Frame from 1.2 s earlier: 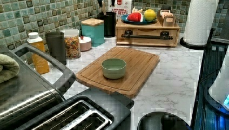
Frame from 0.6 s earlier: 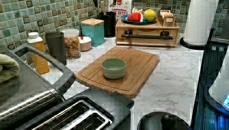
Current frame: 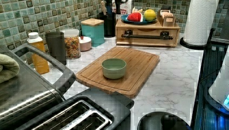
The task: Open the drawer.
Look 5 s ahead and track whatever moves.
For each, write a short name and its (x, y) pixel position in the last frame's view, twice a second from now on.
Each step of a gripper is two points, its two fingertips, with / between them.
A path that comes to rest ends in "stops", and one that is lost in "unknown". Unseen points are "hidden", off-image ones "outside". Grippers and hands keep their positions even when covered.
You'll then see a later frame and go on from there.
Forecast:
black robot gripper: (109, 24)/(108, 20) (126, 28)/(125, 23) (133, 29)/(132, 24) (136, 28)/(135, 23) (139, 27)/(138, 22) (143, 33)/(143, 28) (147, 42)/(147, 36) (146, 46)/(147, 39) (145, 46)/(146, 40) (143, 46)/(144, 40) (148, 55)/(147, 48)

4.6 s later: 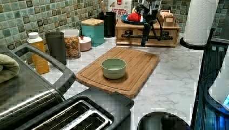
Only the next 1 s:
black robot gripper: (143, 46)/(144, 40) (149, 57)/(148, 50) (156, 68)/(151, 61)

